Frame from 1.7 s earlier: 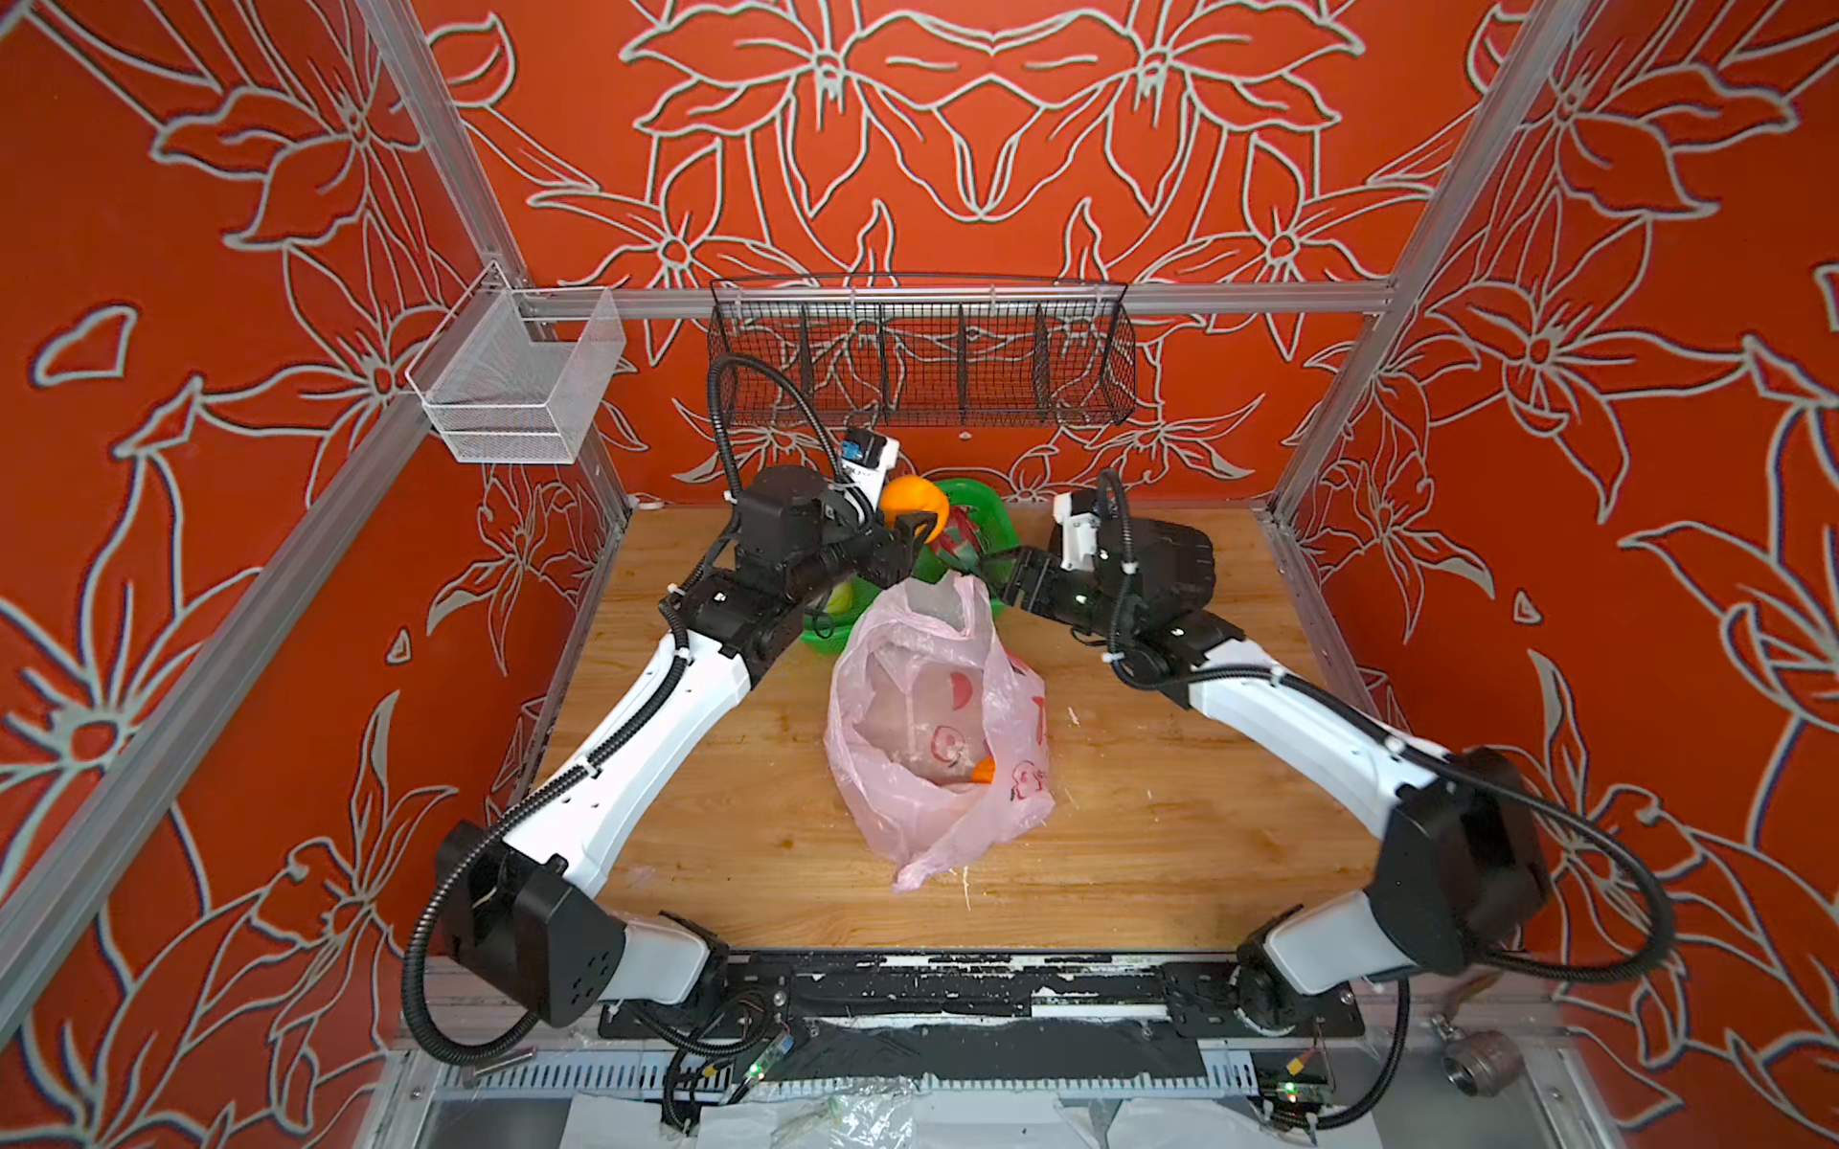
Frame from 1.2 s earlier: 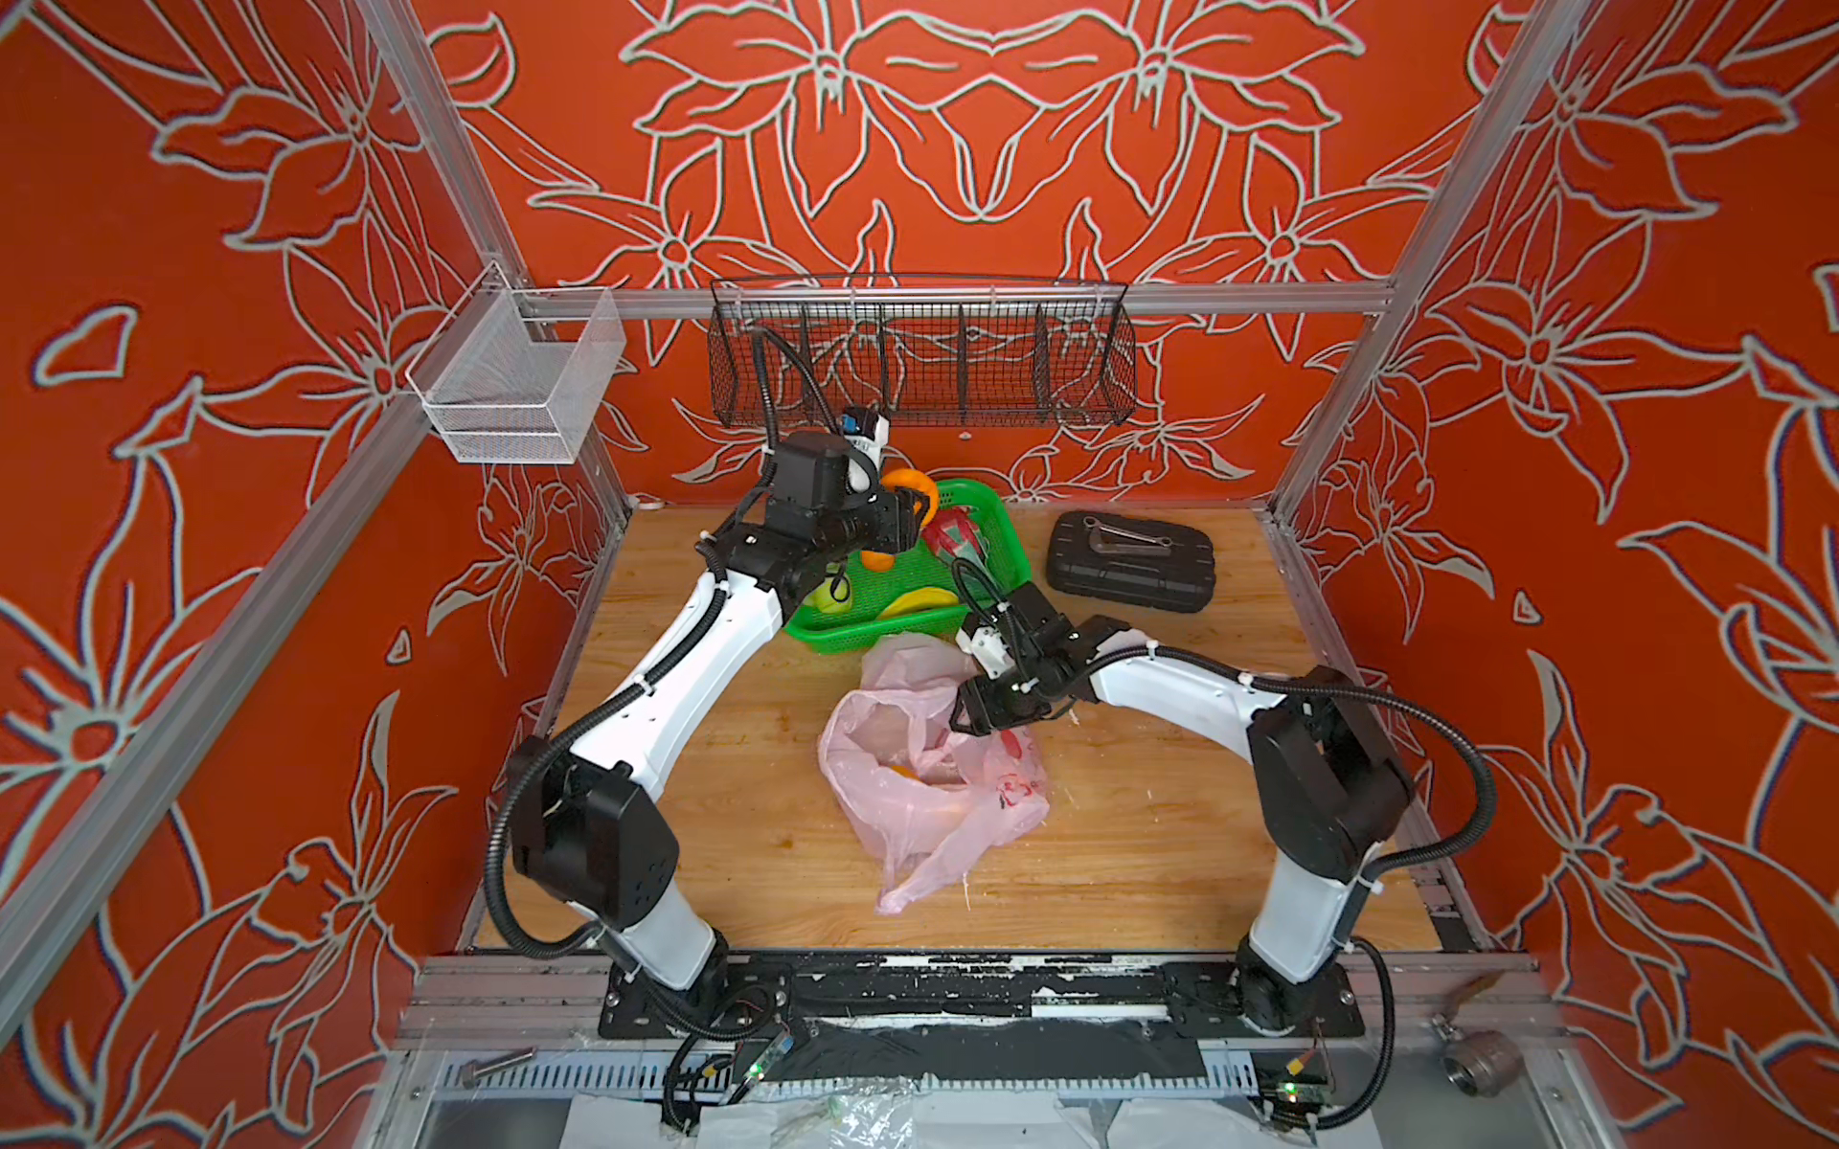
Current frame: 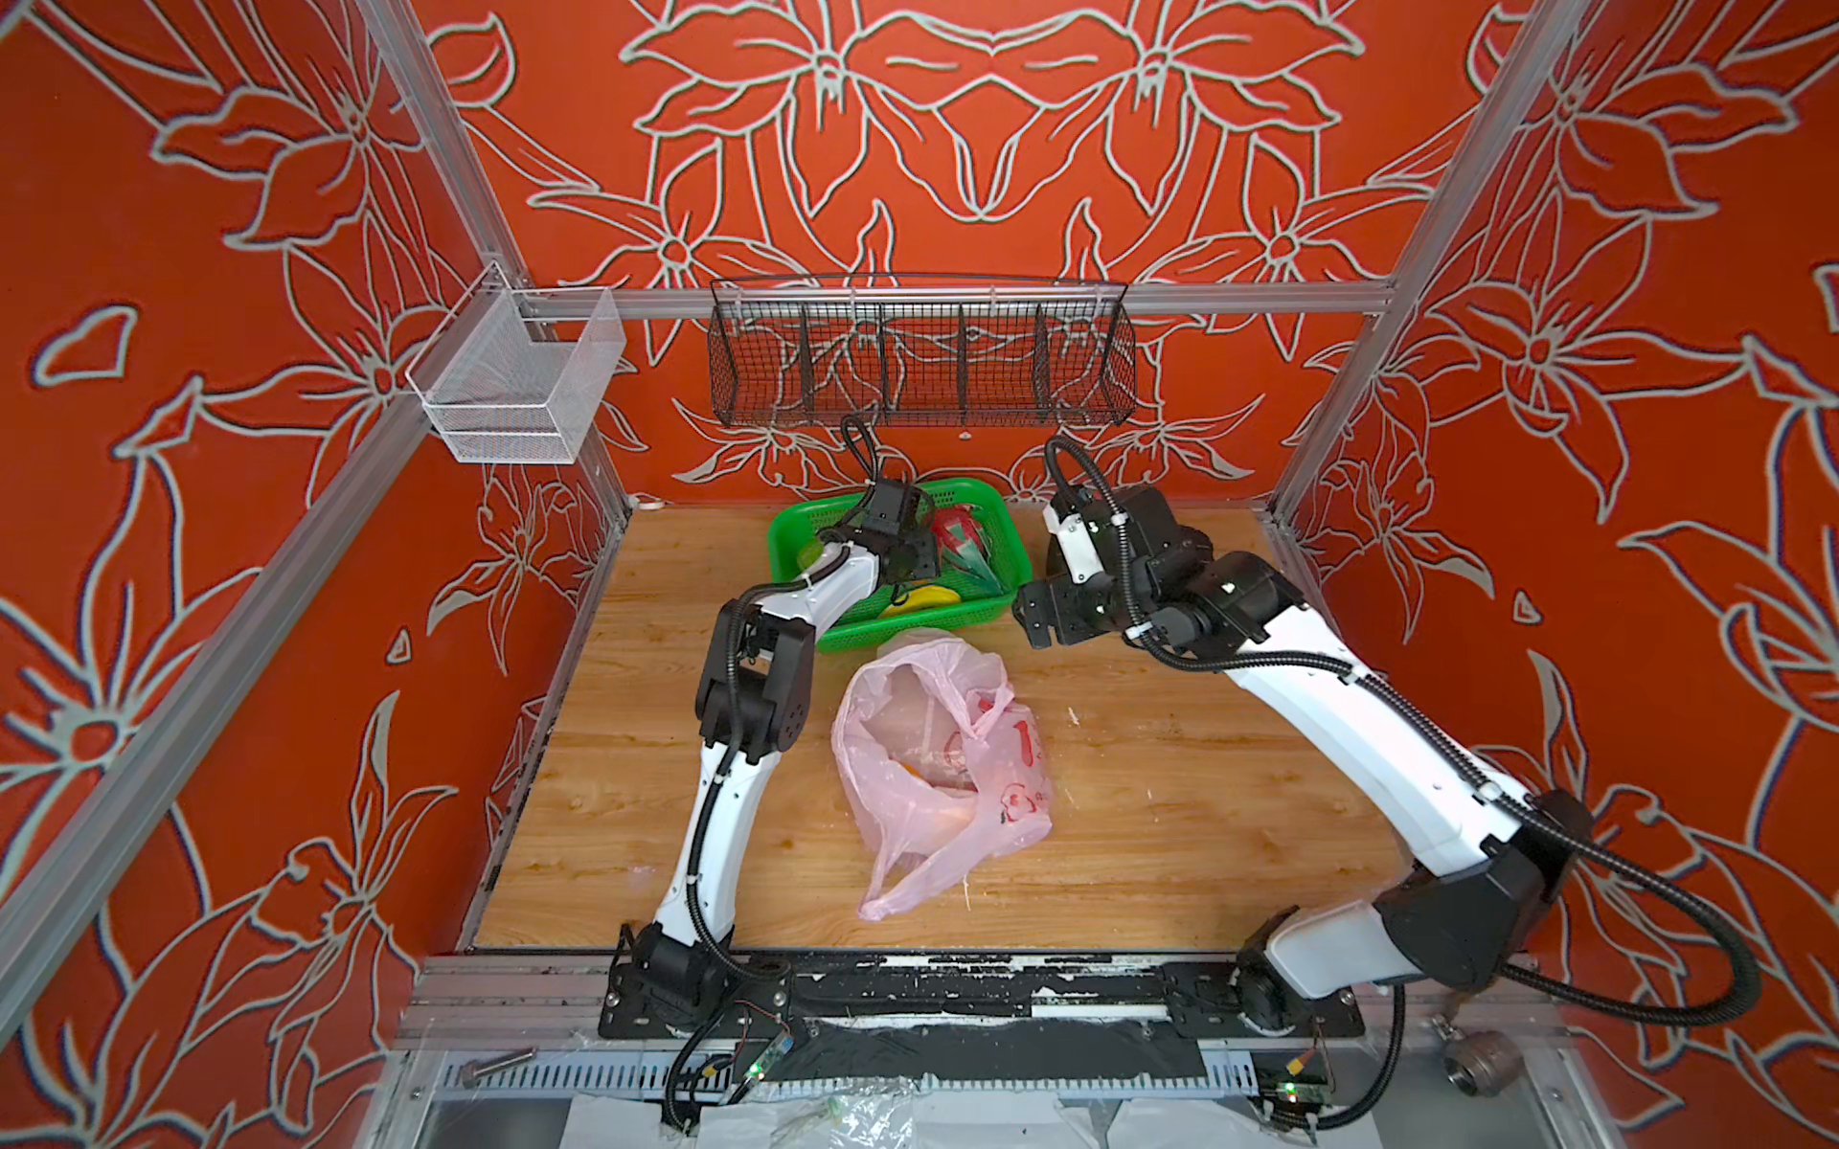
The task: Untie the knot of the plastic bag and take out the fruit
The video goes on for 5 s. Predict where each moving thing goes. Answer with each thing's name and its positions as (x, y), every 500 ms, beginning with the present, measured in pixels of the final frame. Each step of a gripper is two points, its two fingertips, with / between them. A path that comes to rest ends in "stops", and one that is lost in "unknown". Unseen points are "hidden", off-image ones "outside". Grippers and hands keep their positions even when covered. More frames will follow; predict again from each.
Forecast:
orange: hidden hidden hidden hidden hidden (914, 787) (910, 787) (910, 789) (924, 773) (938, 755) (953, 745)
left gripper: (919, 580)/(902, 560) (931, 536)/(918, 512) (932, 530)/(924, 504) (892, 681)/(892, 657) (870, 760)/(878, 741) (861, 773)/(871, 759) (859, 775)/(868, 763) (859, 776)/(868, 764) (857, 770)/(866, 760) (851, 761)/(859, 753) (831, 748)/(840, 739)
right gripper: (1026, 641)/(1014, 606) (1018, 639)/(1005, 608) (999, 659)/(985, 629) (938, 763)/(924, 732) (907, 822)/(893, 790) (904, 807)/(890, 777) (913, 785)/(885, 766) (923, 790)/(886, 780) (940, 774)/(903, 764) (955, 755)/(919, 743) (968, 747)/(938, 731)

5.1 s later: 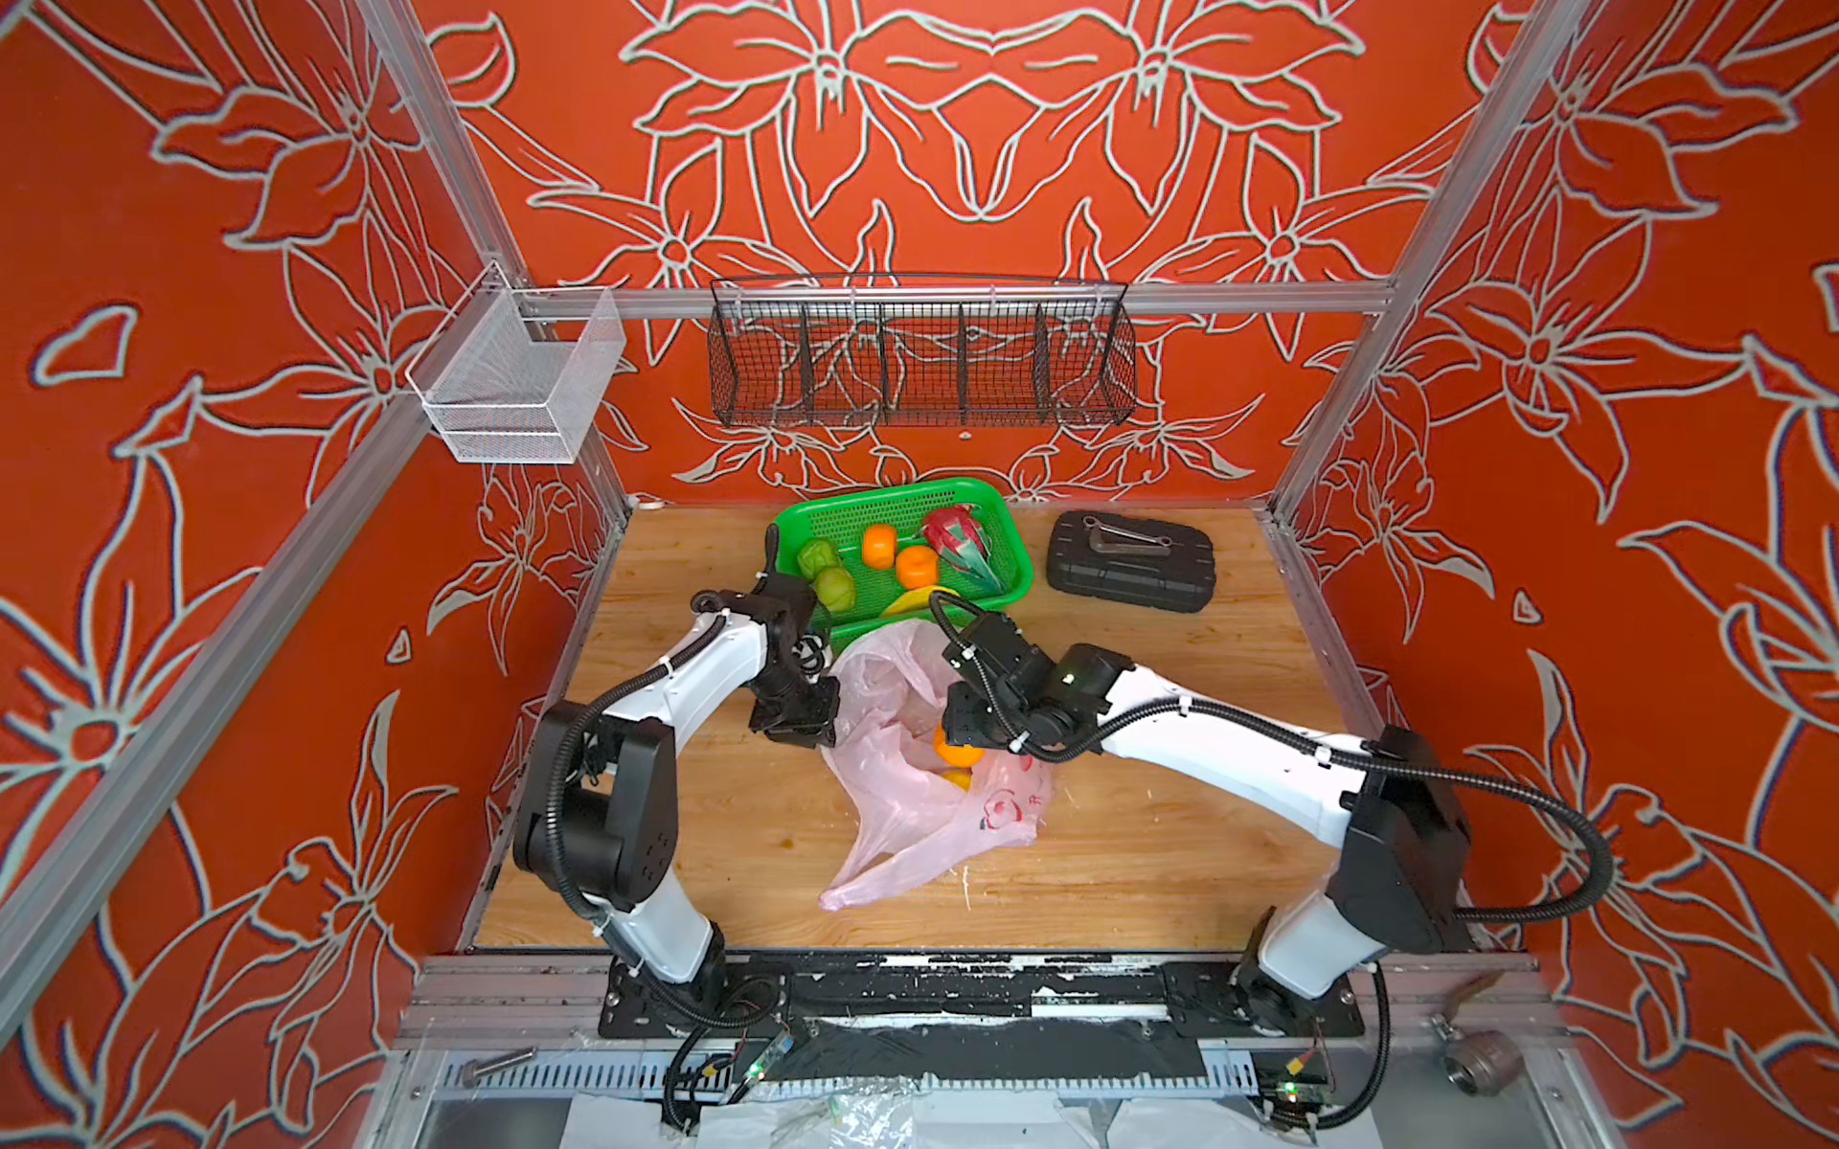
orange: (957, 744) (951, 732) (980, 624) (988, 569) (983, 552) (925, 514) (862, 537) (874, 576) stops
left gripper: (825, 744)/(833, 735) (842, 692)/(851, 678) (885, 676)/(924, 637) (925, 648)/(969, 604) (963, 612)/(994, 577) (928, 563)/(948, 531) (865, 560)/(874, 529) (865, 597)/(888, 568) (858, 615)/(895, 581) (857, 574)/(890, 544) (866, 604)/(893, 577)
right gripper: (971, 747)/(942, 730) (963, 735)/(934, 710) (993, 637)/(969, 605) (1003, 589)/(984, 554) (997, 574)/(986, 540) (1049, 572)/(1031, 526) (1052, 577)/(1034, 531) (1058, 586)/(1037, 544) (1081, 604)/(1063, 569) (1076, 615)/(1056, 580) (1047, 637)/(1021, 598)

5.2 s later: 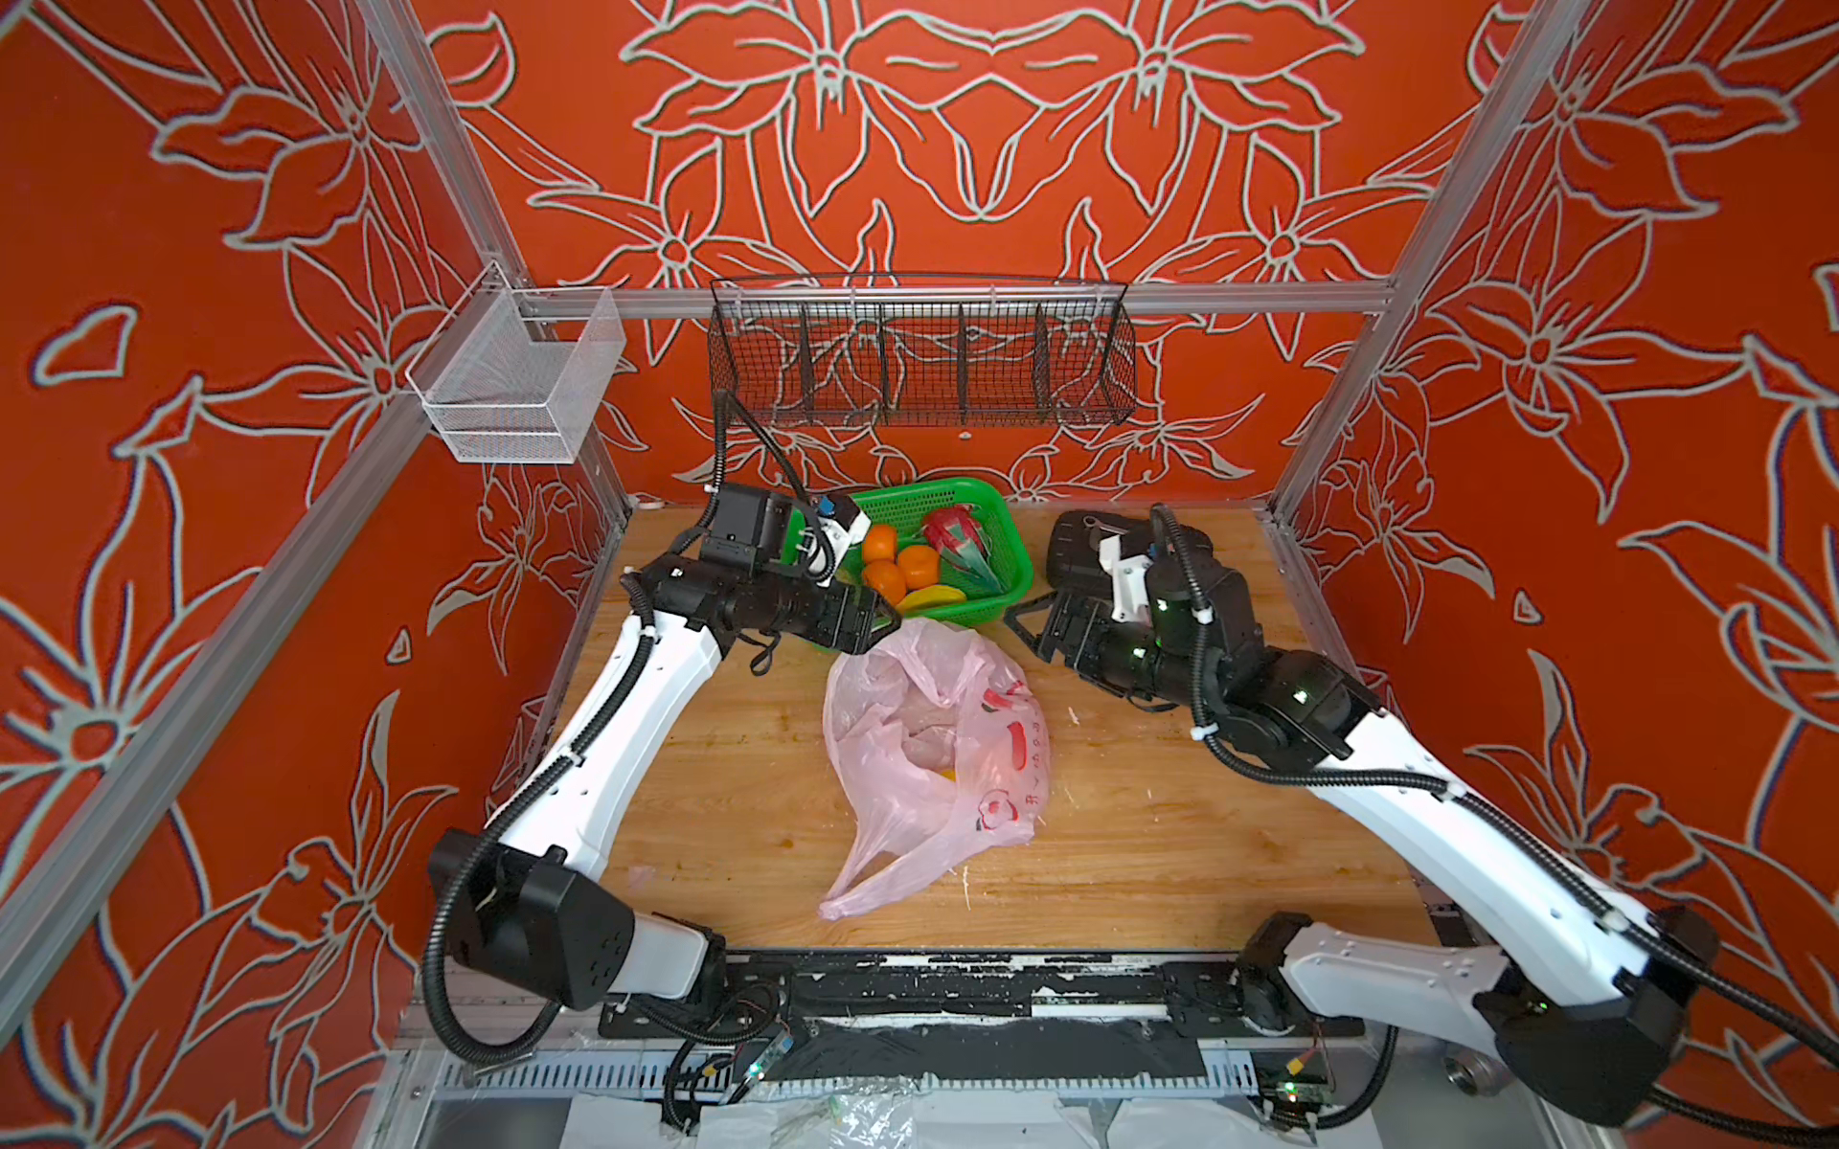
pink plastic bag: (934, 755) (934, 756) (934, 758) (963, 761) (963, 764) (966, 769) (976, 760) (1010, 737) (1022, 738) (1027, 753) (1032, 751)
yellow mango: (945, 778) (946, 779) (948, 781) (983, 799) (991, 804) (989, 801) (1002, 794) (1039, 769) stops
left gripper: (871, 649)/(899, 620) (893, 660)/(918, 640) (888, 643)/(902, 632) (891, 666)/(905, 658) (894, 669)/(908, 658) (893, 669)/(908, 658) (891, 669)/(905, 658) (891, 672)/(908, 660) (907, 705)/(938, 695) (938, 787)/(982, 775) (967, 804)/(1000, 796)
right gripper: (1034, 655)/(1006, 615) (958, 738)/(935, 704) (971, 784)/(957, 747) (1011, 804)/(983, 747) (1006, 796)/(994, 747) (967, 792)/(949, 759) (985, 786)/(956, 766) (1012, 765)/(981, 755) (1021, 747)/(986, 727) (1018, 751)/(989, 727) (1046, 758)/(1015, 738)

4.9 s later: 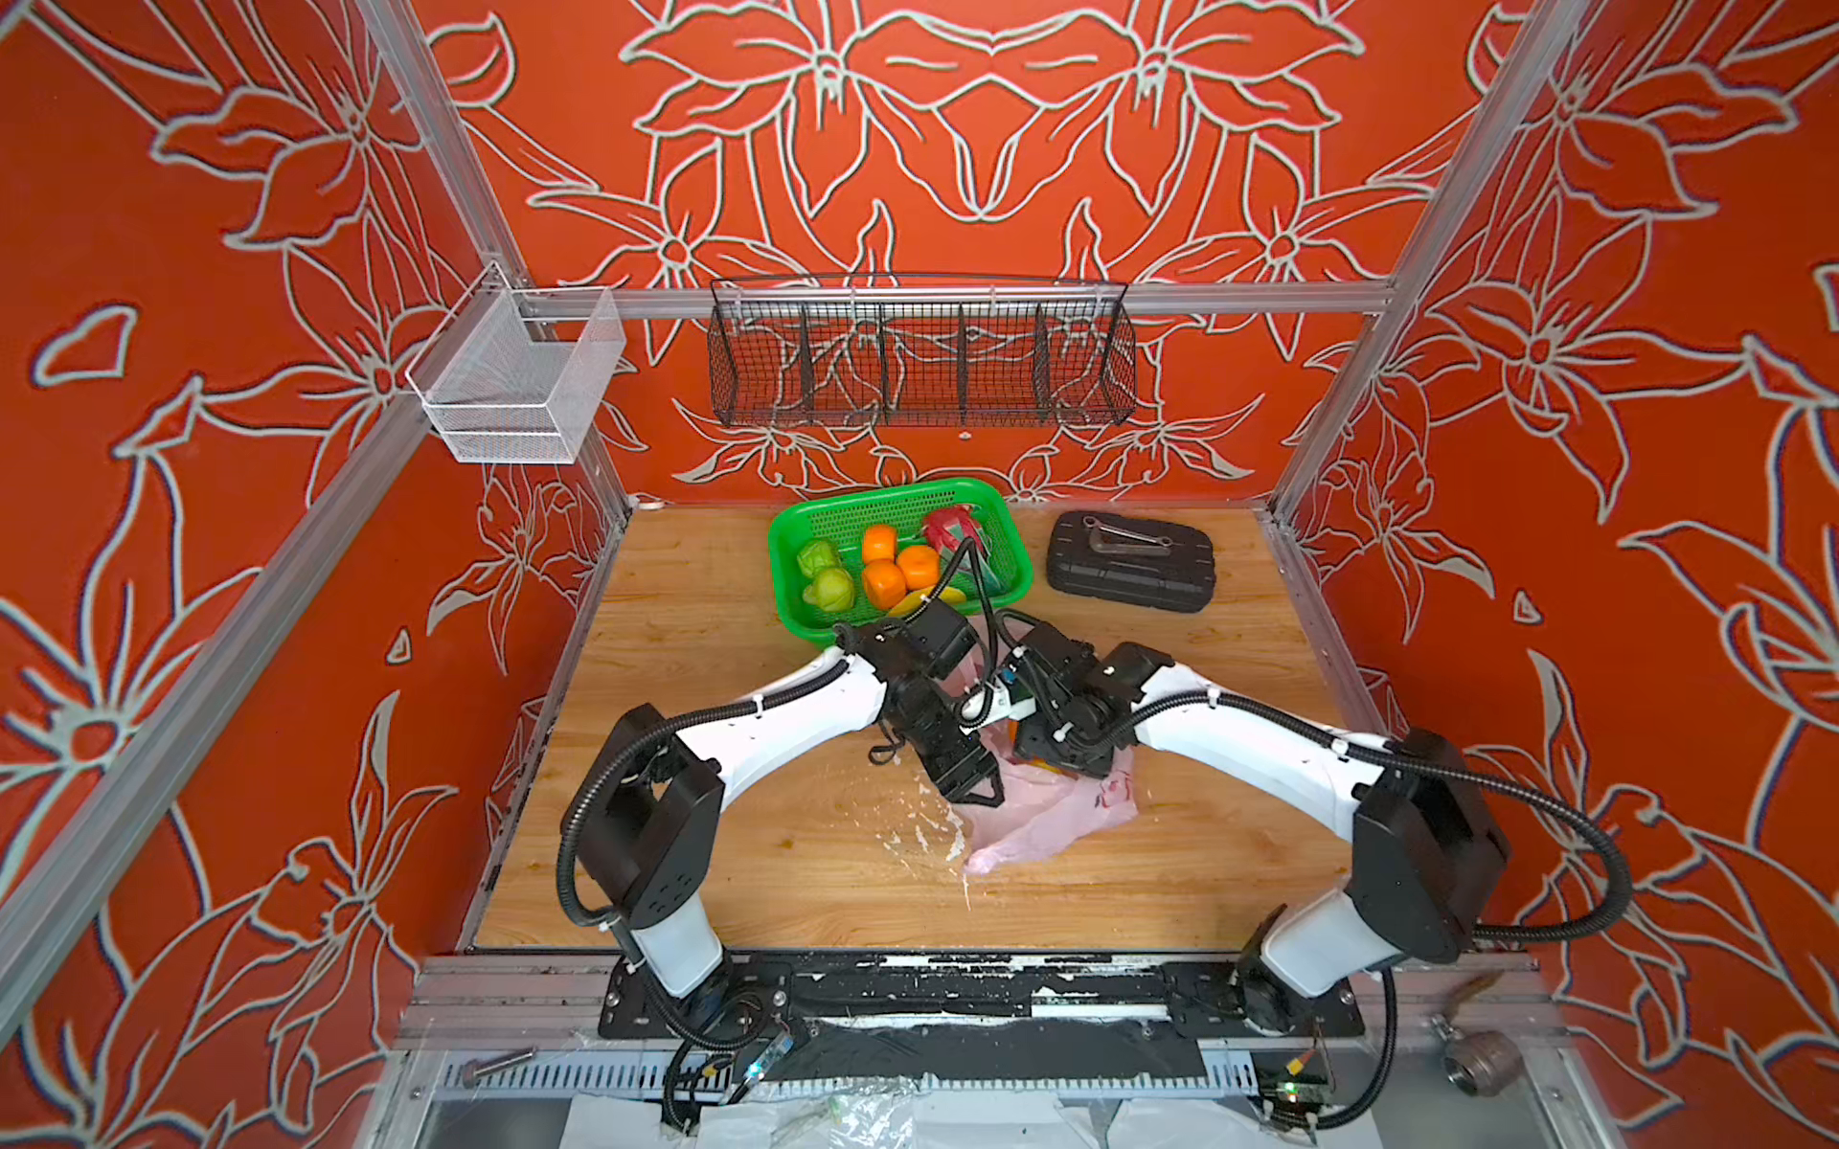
orange: hidden (1031, 735) (1030, 730) (1030, 721) (1034, 675) (1028, 617) (1013, 600) (1002, 576) (977, 529) hidden hidden
left gripper: (965, 804)/(1003, 796) (970, 804)/(993, 796) (970, 798)/(990, 787) (963, 768)/(995, 752) (962, 705)/(1015, 676) (970, 669)/(1031, 634) (971, 665)/(1030, 635) (970, 634)/(1020, 604) (968, 580)/(997, 549) (935, 582)/(962, 560) (918, 590)/(948, 575)
right gripper: (1043, 764)/(1014, 744) (1053, 743)/(1017, 720) (1053, 735)/(1016, 712) (1049, 729)/(1016, 701) (1050, 690)/(1022, 654) (1046, 637)/(1021, 601) (1034, 621)/(1007, 588) (1068, 622)/(1041, 584) (1152, 632)/(1129, 580) (1141, 660)/(1116, 610) (1130, 675)/(1104, 626)

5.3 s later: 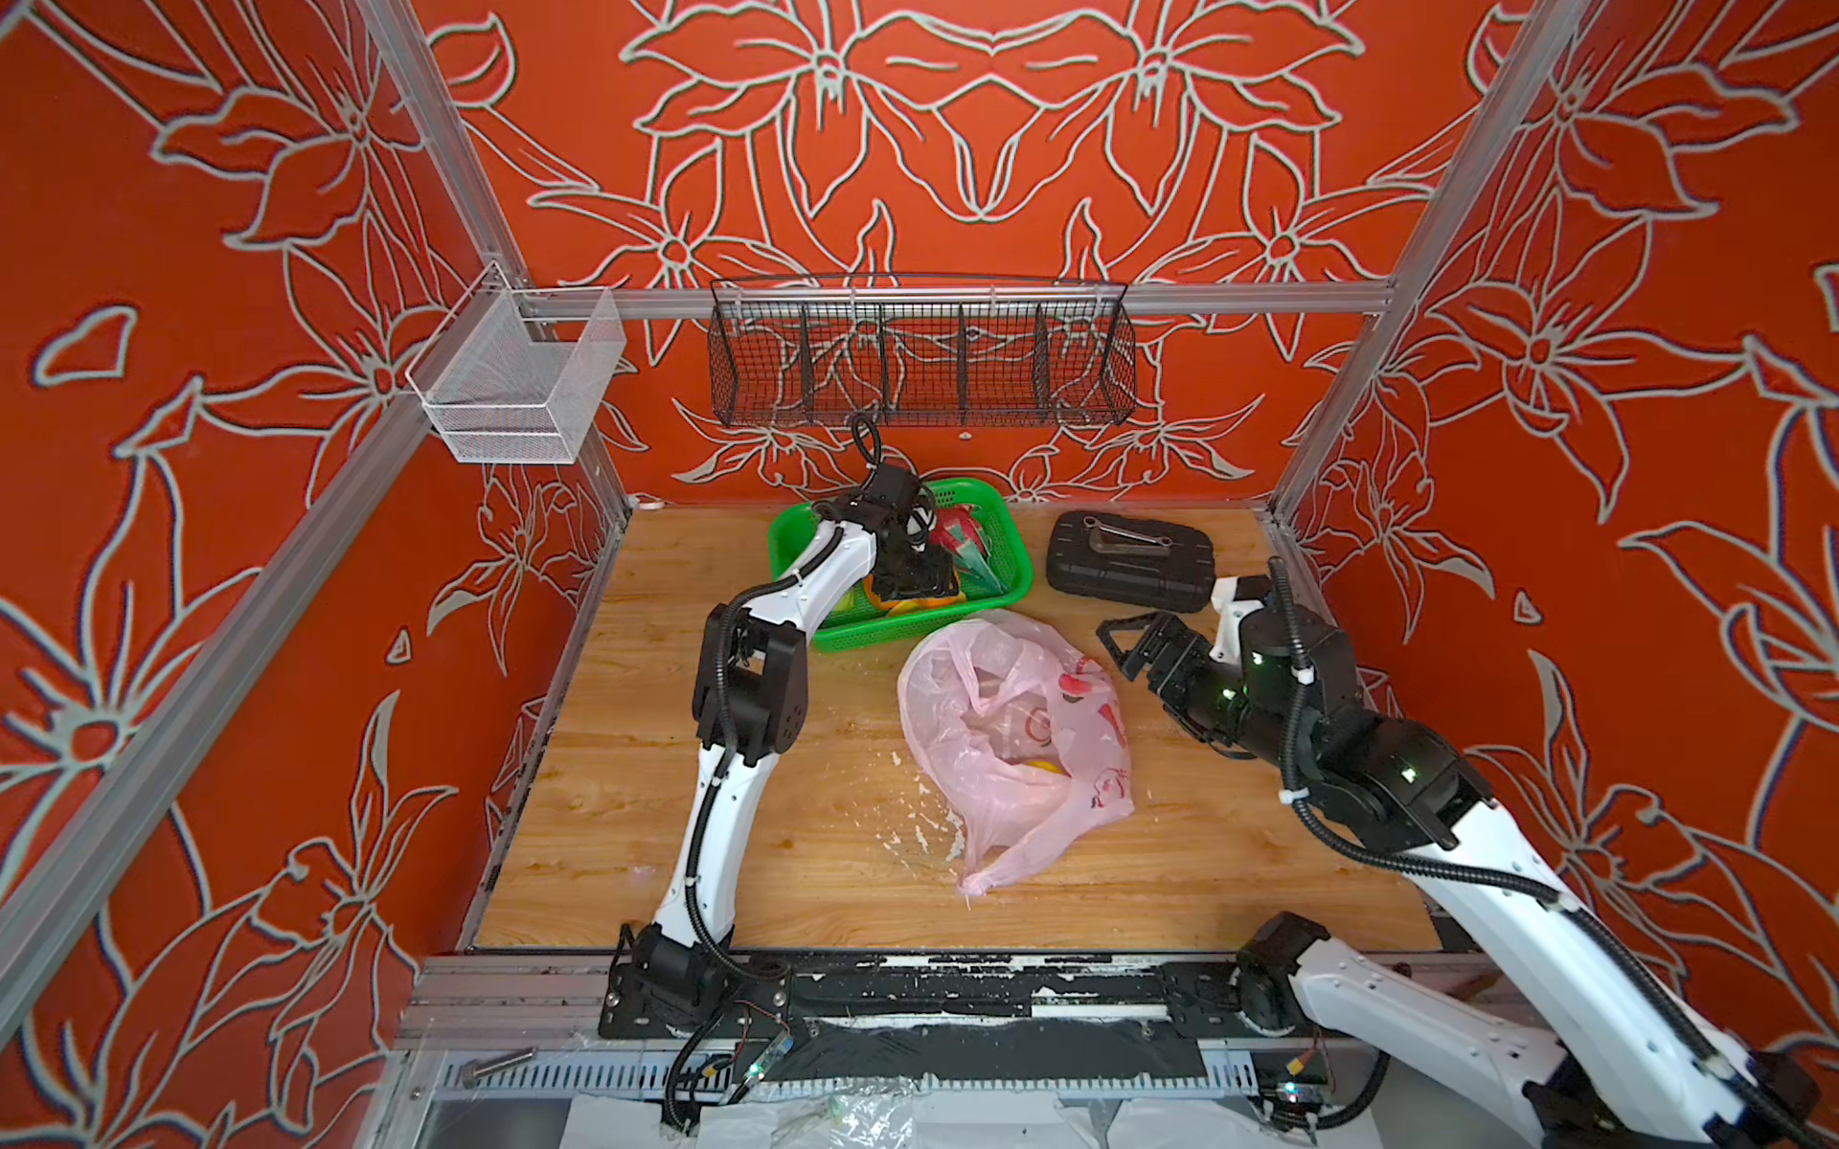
left gripper: (919, 597)/(954, 586) (919, 601)/(962, 589) (930, 579)/(967, 564) (925, 598)/(951, 576) (926, 701)/(959, 682) (951, 739)/(976, 726) (968, 752)/(986, 743) (966, 758)/(984, 750) stops
right gripper: (1123, 675)/(1098, 626) (1119, 676)/(1095, 629) (1105, 677)/(1084, 633) (1081, 689)/(1056, 656) (1057, 761)/(1031, 741) (1058, 816)/(1027, 799) (1054, 820)/(1018, 802) (1041, 773)/(1003, 755) (1052, 780)/(1010, 763) (1044, 784)/(999, 766) (1037, 786)/(988, 769)

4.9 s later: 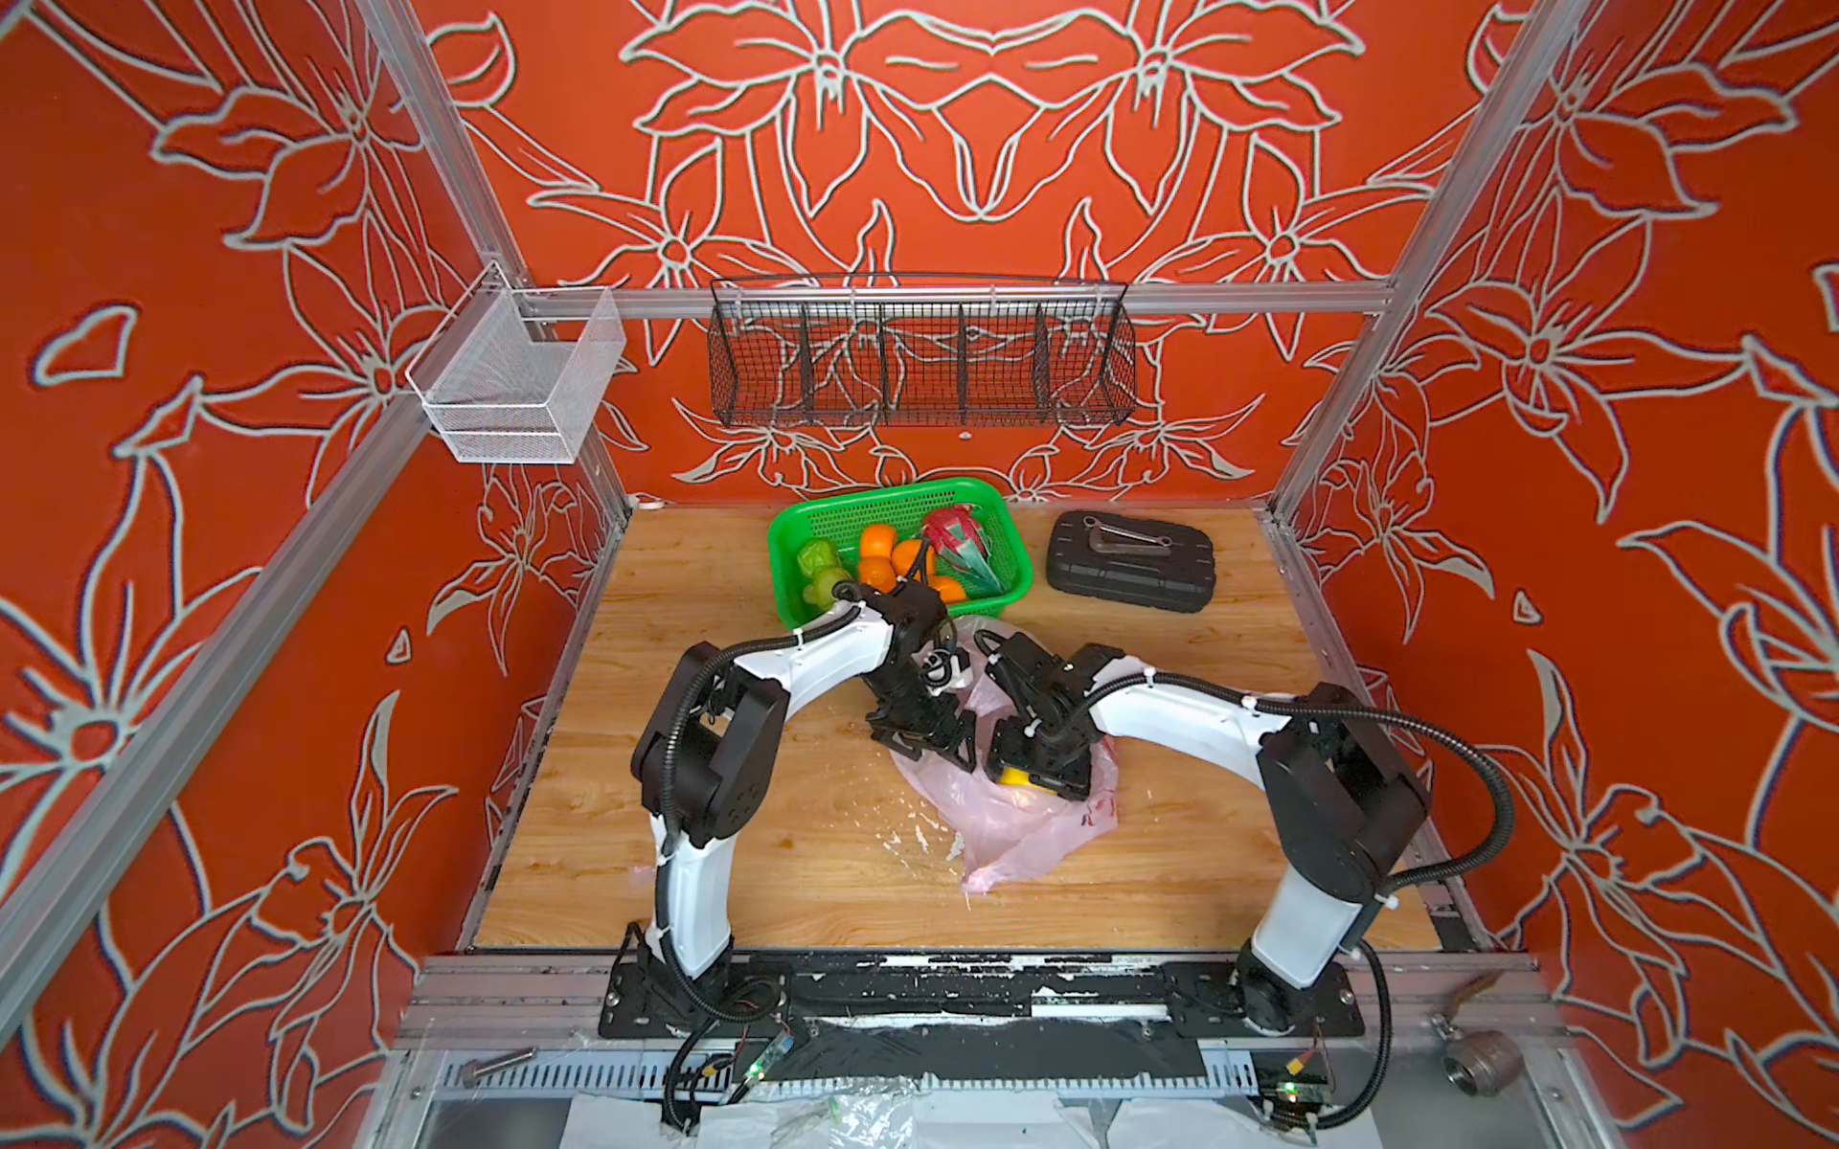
yellow mango: (1020, 773) (1024, 759) (1031, 734) (1043, 696) (1050, 651) (1029, 622) (1020, 604) (998, 570) (950, 574) (895, 587) (851, 597)
left gripper: (960, 767)/(977, 758) (960, 767)/(977, 758) (958, 746)/(982, 738) (963, 719)/(1008, 700) (972, 696)/(1039, 665) (977, 674)/(1045, 645) (975, 653)/(1032, 623) (965, 611)/(1012, 580) (920, 604)/(964, 578) (867, 605)/(909, 586) (825, 606)/(865, 592)
right gripper: (1037, 787)/(988, 770) (1044, 765)/(995, 741) (1054, 739)/(1007, 705) (1069, 710)/(1021, 664) (1080, 678)/(1034, 621) (1066, 655)/(1031, 599) (1077, 656)/(1044, 596) (1111, 657)/(1074, 607) (1123, 670)/(1084, 622) (1130, 686)/(1088, 639) (1135, 698)/(1092, 652)

